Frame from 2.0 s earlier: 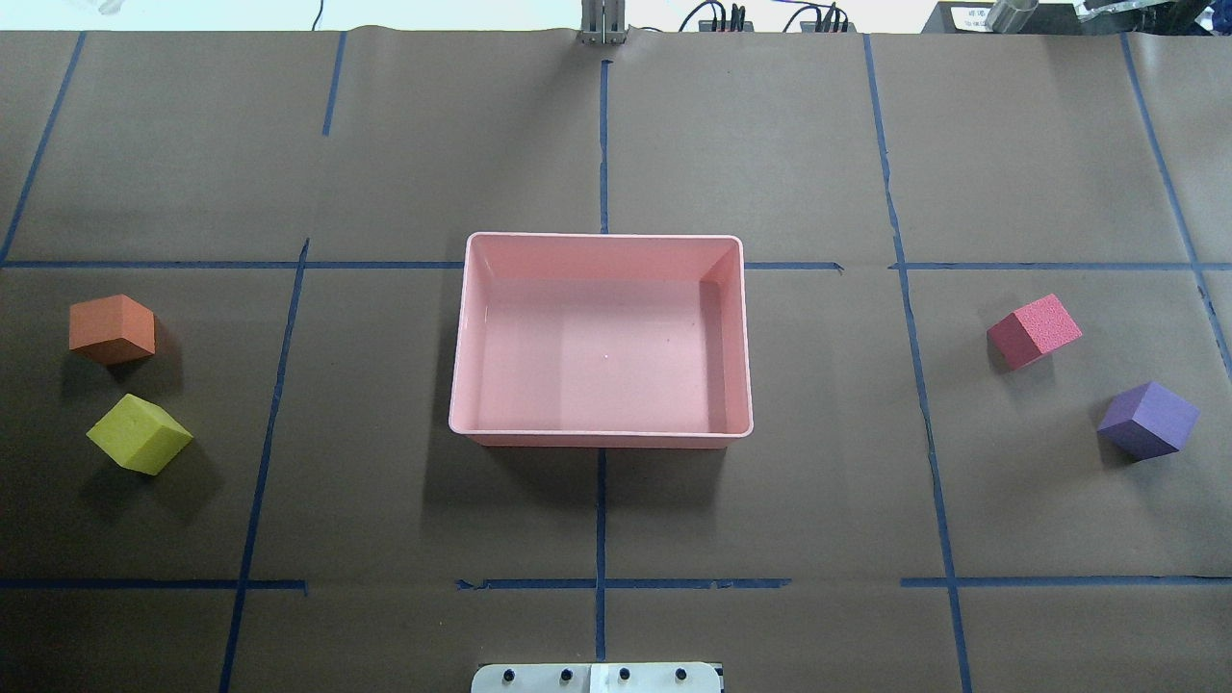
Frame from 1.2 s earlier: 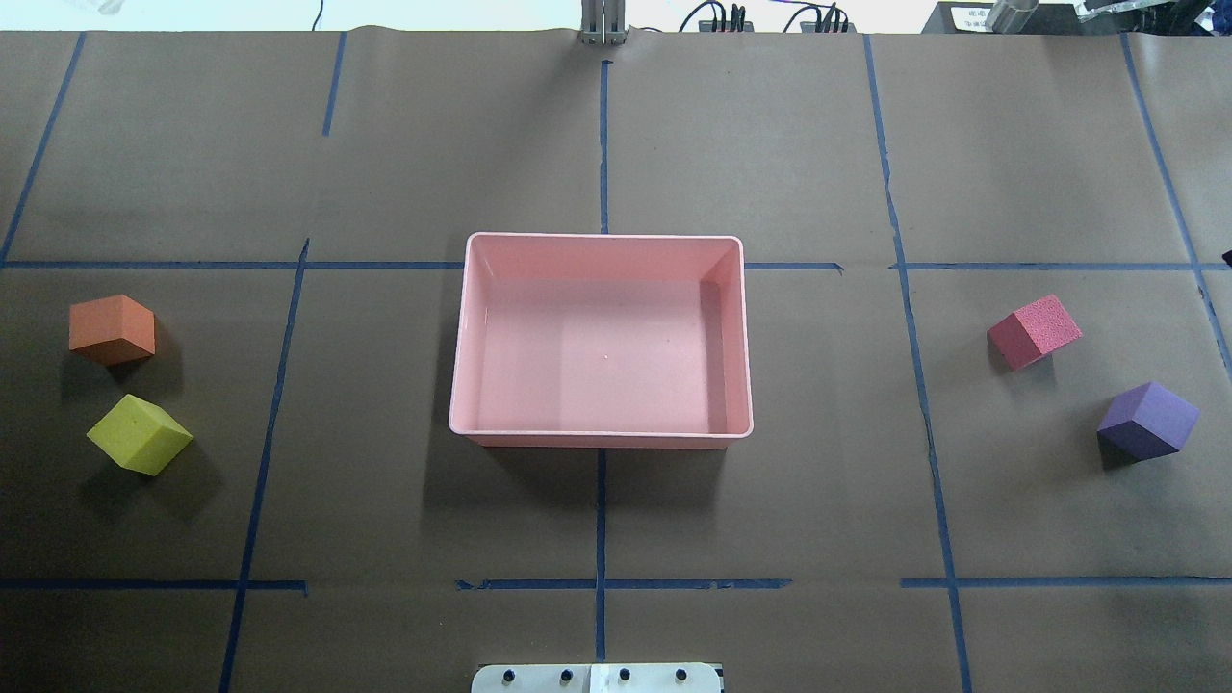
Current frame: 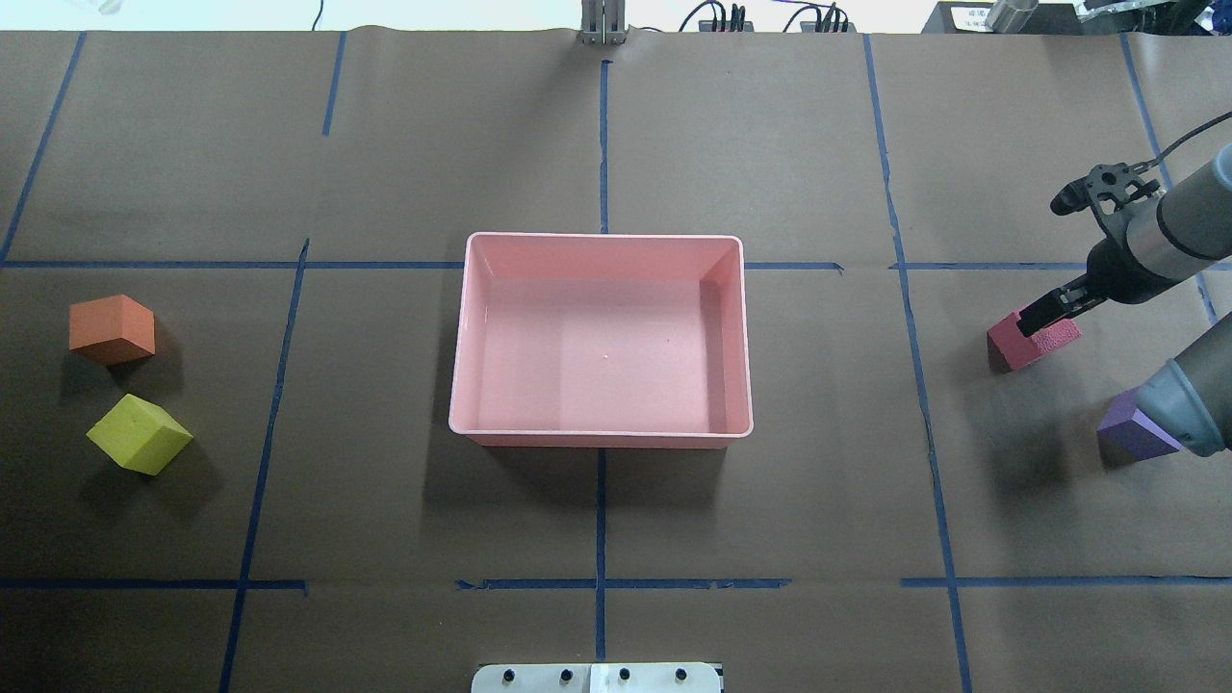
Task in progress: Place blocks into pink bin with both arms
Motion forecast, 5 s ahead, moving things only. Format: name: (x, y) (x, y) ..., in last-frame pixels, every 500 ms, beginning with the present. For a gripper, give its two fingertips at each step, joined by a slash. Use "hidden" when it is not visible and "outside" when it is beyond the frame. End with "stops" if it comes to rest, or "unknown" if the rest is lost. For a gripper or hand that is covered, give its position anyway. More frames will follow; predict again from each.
red block: (1034, 331) (1034, 331) (1024, 335) (884, 289) (769, 273) (731, 343) (703, 397) stops
robot's left gripper: outside outside outside outside outside outside outside outside outside/(47, 281) (39, 311)/(111, 298) (65, 332)/(136, 321)
robot's right gripper: (1028, 327)/(1087, 302) (1013, 360)/(1068, 334) (995, 348)/(1034, 329) (878, 281)/(923, 271) (704, 273)/(758, 277) (583, 333)/(653, 343) (598, 316)/(684, 319) (714, 240)/(797, 232) (892, 180)/(965, 158) (998, 172)/(1063, 142) (1015, 184)/(1079, 153)

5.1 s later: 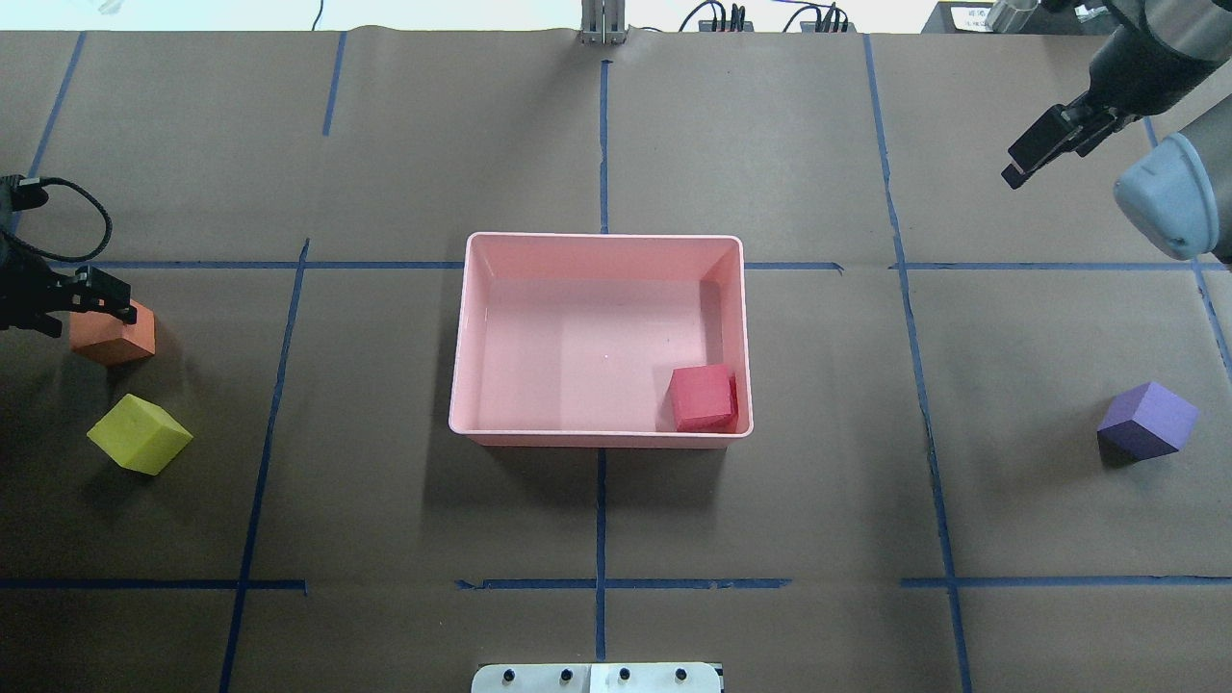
orange block: (112, 329) (115, 329) (127, 318) (199, 250) (325, 215) (491, 297) (534, 360) stops
purple block: (1147, 420) (1147, 420) (1147, 420) (1147, 420) (1147, 420) (1147, 420) (1147, 420) (1146, 420) (1145, 420) (1131, 412) (1065, 370)
robot's left gripper: (68, 335)/(139, 324) (92, 347)/(154, 339) (119, 328)/(164, 323) (187, 265)/(229, 259) (337, 235)/(386, 223) (474, 310)/(531, 304) (500, 357)/(583, 355) (502, 363)/(585, 361) (501, 364)/(584, 363) (492, 361)/(575, 361) (414, 341)/(496, 354)
robot's right gripper: (1017, 185)/(1080, 155) (1024, 194)/(1087, 163) (1032, 203)/(1093, 171) (1096, 232)/(1153, 198) (1185, 302)/outside (1189, 337)/outside (1157, 395)/(1195, 342) (1158, 435)/(1193, 382) (1152, 456)/(1182, 408) (1122, 438)/(1149, 408) (1015, 375)/(1055, 360)

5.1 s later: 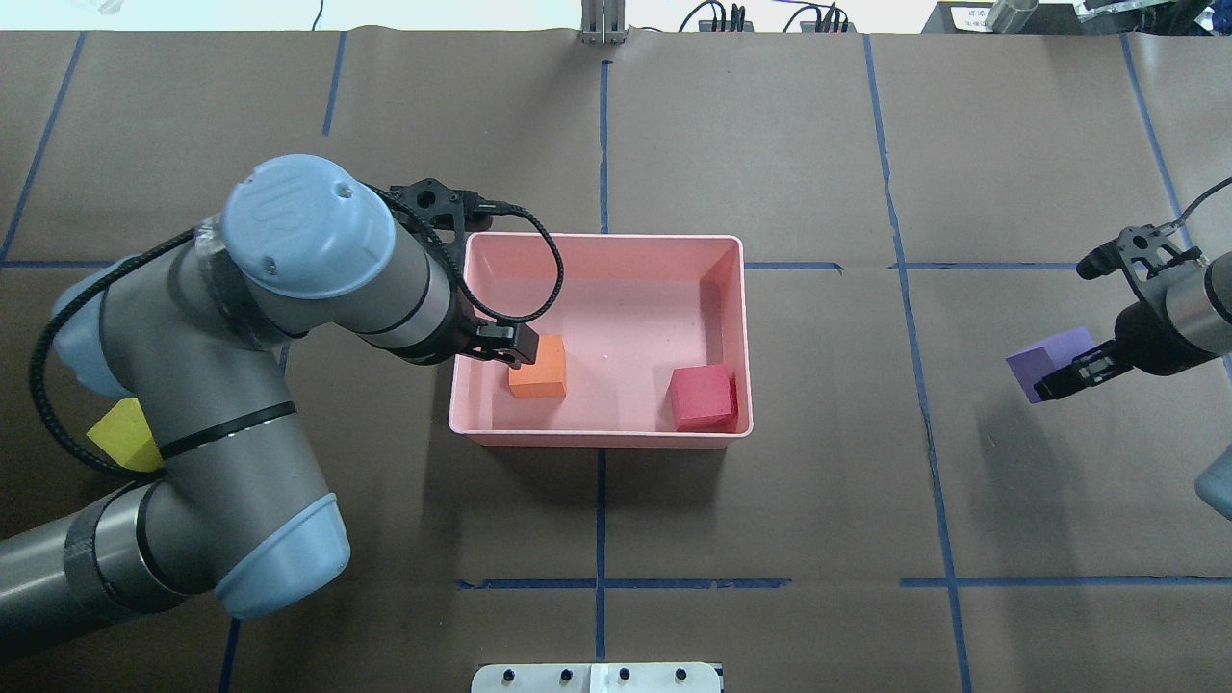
purple block: (1055, 364) (871, 331) (721, 329) (650, 399) stops
yellow block: (139, 433) (139, 433) (139, 433) (139, 433) (139, 433) (139, 433) (139, 433) (139, 433) (145, 435) (156, 440) (191, 417)
robot's left gripper: (397, 334)/(478, 350) (253, 288)/(326, 319) (102, 275)/(167, 315) (49, 308)/(108, 351) (55, 338)/(110, 383) (93, 393)/(145, 438) (104, 404)/(158, 447) (101, 408)/(157, 449) (122, 419)/(174, 457) (149, 430)/(183, 456) (193, 385)/(232, 404)
robot's right gripper: (992, 363)/(1033, 351) (821, 314)/(870, 313) (672, 337)/(726, 340) (598, 379)/(677, 382) (607, 373)/(689, 373) (627, 377)/(709, 375) (633, 378)/(714, 376) (640, 381)/(721, 379) (648, 383)/(728, 380) (647, 379)/(729, 375) (690, 347)/(770, 333)

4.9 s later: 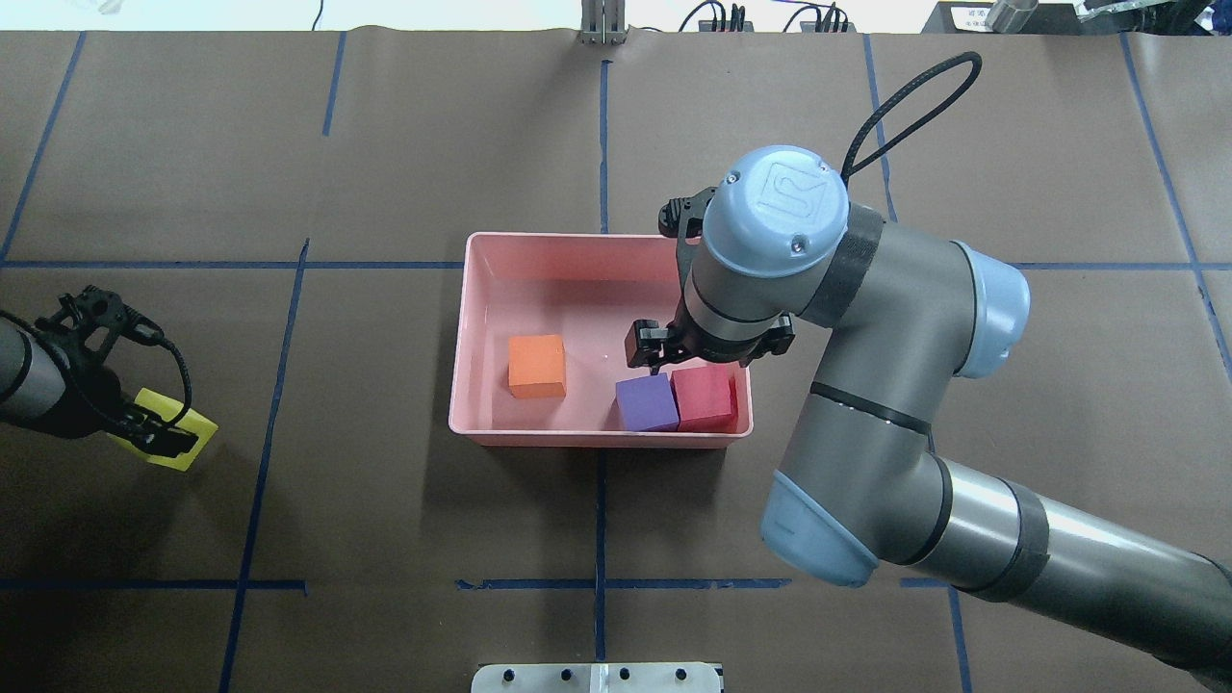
yellow block: (164, 429) (319, 362) (488, 317) (601, 339) (622, 351) stops
robot's left gripper: (177, 398)/(215, 419) (299, 325)/(346, 337) (470, 311)/(523, 313) (571, 319)/(629, 318) (483, 301)/(562, 305) (285, 254)/(357, 278) outside/(50, 250) outside outside outside outside
robot's right gripper: (678, 354)/(758, 343) (778, 301)/(854, 280) (926, 255)/(994, 224) (1041, 256)/(1101, 219) (1134, 289)/(1195, 255) outside outside outside stops

